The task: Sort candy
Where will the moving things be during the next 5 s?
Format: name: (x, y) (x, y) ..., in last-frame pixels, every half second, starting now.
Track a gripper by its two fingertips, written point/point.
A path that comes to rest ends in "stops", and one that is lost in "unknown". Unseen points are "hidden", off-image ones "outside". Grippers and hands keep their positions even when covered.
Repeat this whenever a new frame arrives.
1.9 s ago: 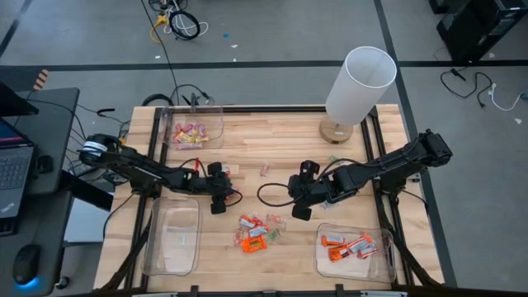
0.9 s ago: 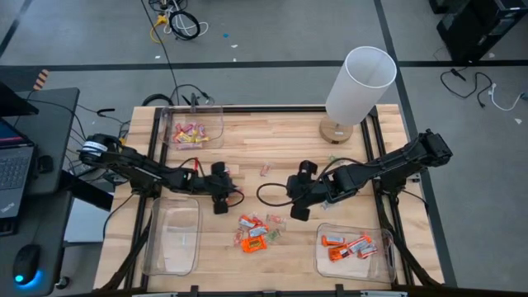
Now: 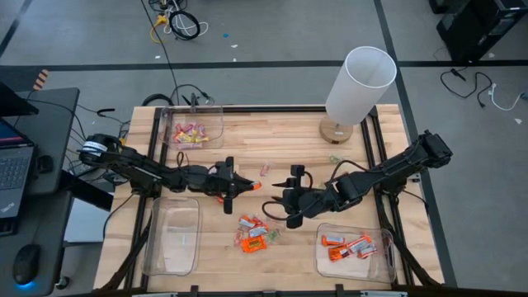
orange wrapped candy bar: (253, 186) (261, 186) (262, 186) (262, 187) (263, 188) (272, 190) (290, 200) (331, 230) hidden hidden hidden
robot's right gripper: (273, 198)/(273, 187) (269, 196)/(270, 186) (266, 189)/(267, 179) (265, 188)/(265, 183) (265, 186)/(265, 186) (266, 186)/(266, 186) (294, 196)/(294, 196) (336, 232)/(336, 232) (336, 245)/(336, 245) (327, 251)/(327, 251) (325, 249)/(325, 248)

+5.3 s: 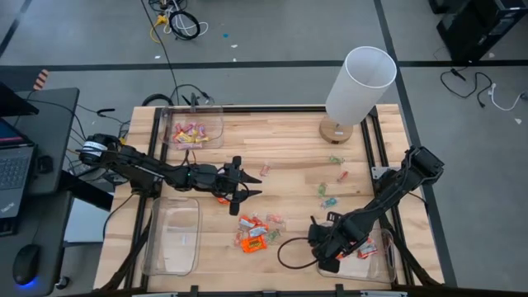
orange and silver candy bar: (247, 222) (247, 222) (247, 222) (247, 222) (247, 222) (247, 222) (247, 222) (247, 222) (247, 221) (249, 217) (254, 211)
robot's left gripper: (262, 182)/(262, 191) (262, 183)/(261, 192) (254, 200)/(252, 209) (239, 209)/(237, 216) (241, 210)/(238, 218) (243, 207)/(239, 219) (247, 213)/(242, 225) (247, 215)/(243, 226) (248, 213)/(244, 223) (247, 216)/(245, 220) (254, 206)/(253, 211)
robot's right gripper: (325, 248)/(326, 244) (331, 251)/(332, 246) (326, 241)/(327, 237) (318, 225)/(319, 221) (316, 219)/(316, 215) (316, 219)/(316, 215) (315, 220)/(316, 216) (315, 220)/(315, 216) (314, 219)/(315, 215) (313, 217)/(314, 213) (301, 213)/(301, 208)

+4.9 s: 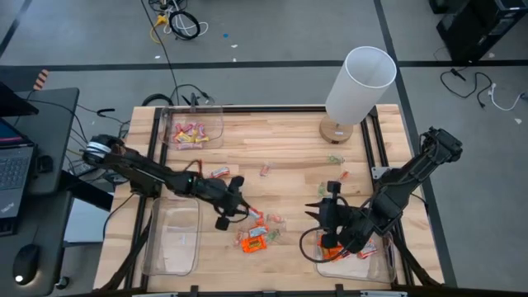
orange and silver candy bar: (254, 213) (256, 205) (257, 200) (257, 195) (257, 195) (259, 195) (265, 193) (272, 190) (307, 215) (333, 233) hidden
robot's left gripper: (252, 209)/(251, 213) (254, 205)/(251, 209) (252, 203)/(249, 206) (255, 196)/(253, 199) (255, 195)/(253, 198) (255, 196)/(253, 199) (256, 195)/(253, 199) stops
robot's right gripper: (306, 212)/(306, 207) (281, 204)/(281, 200) (269, 205)/(268, 195) (264, 200)/(263, 189) (262, 199)/(261, 192) (262, 198)/(262, 197) (262, 197)/(262, 197) (270, 191)/(270, 191) (315, 215)/(315, 215) (340, 241)/(340, 241) (341, 251)/(341, 251)

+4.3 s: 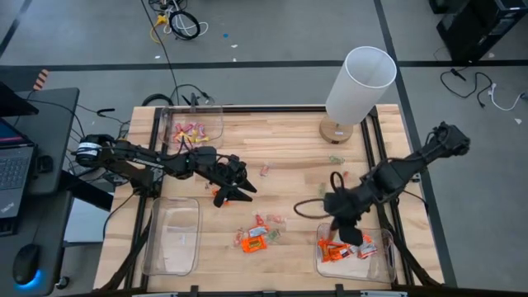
robot's right gripper: (333, 231)/(333, 231) (344, 250)/(344, 250) (338, 252)/(338, 252) (338, 249)/(338, 246) (338, 250)/(339, 243) (332, 253)/(333, 248) (326, 245)/(326, 245) (336, 244)/(336, 244) (329, 241)/(329, 241) (337, 244)/(337, 244) (345, 250)/(345, 250)

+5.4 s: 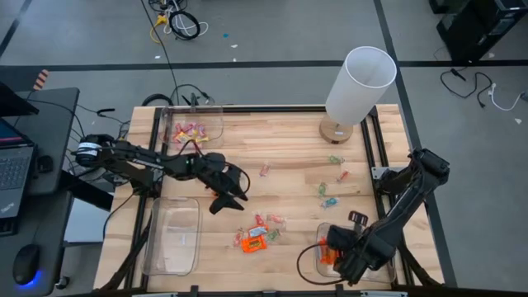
robot's left gripper: (248, 200)/(244, 209) (236, 192)/(238, 199) (230, 188)/(234, 196) (224, 184)/(228, 193) (218, 186)/(224, 195) (219, 187)/(224, 196) (227, 190)/(228, 194) (227, 193)/(228, 194) (219, 190)/(222, 196) (218, 188)/(221, 196) (222, 192)/(222, 192)
robot's right gripper: (342, 241)/(342, 241) (326, 218)/(326, 218) (319, 209)/(319, 209) (317, 204)/(317, 204) (315, 205)/(315, 205) (315, 205)/(315, 205) (314, 204)/(314, 204) (313, 202)/(313, 202) stops

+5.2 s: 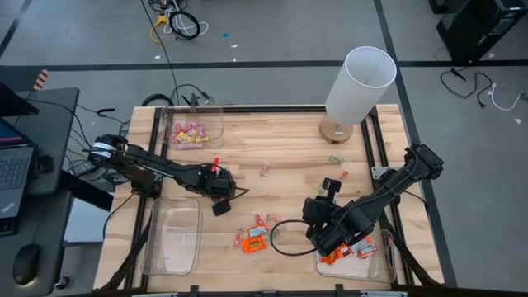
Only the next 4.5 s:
red and silver candy bar: (222, 196) (247, 187) (271, 174) (272, 170) (275, 170) (275, 171) (276, 173) (278, 177) stops
robot's left gripper: (223, 191)/(223, 191) (252, 188)/(252, 188) (269, 170)/(269, 170) (269, 167)/(269, 167) (273, 170)/(273, 171) (272, 171)/(272, 172) (272, 169)/(273, 169) (275, 176)/(275, 176) stops
robot's right gripper: (309, 201)/(309, 201) (292, 205)/(292, 205) (280, 195)/(281, 194) (276, 184)/(278, 179) (275, 179)/(277, 174) (281, 170)/(283, 166) (281, 185)/(283, 180) (282, 191)/(286, 185) (282, 188)/(287, 182) (280, 186)/(286, 177)

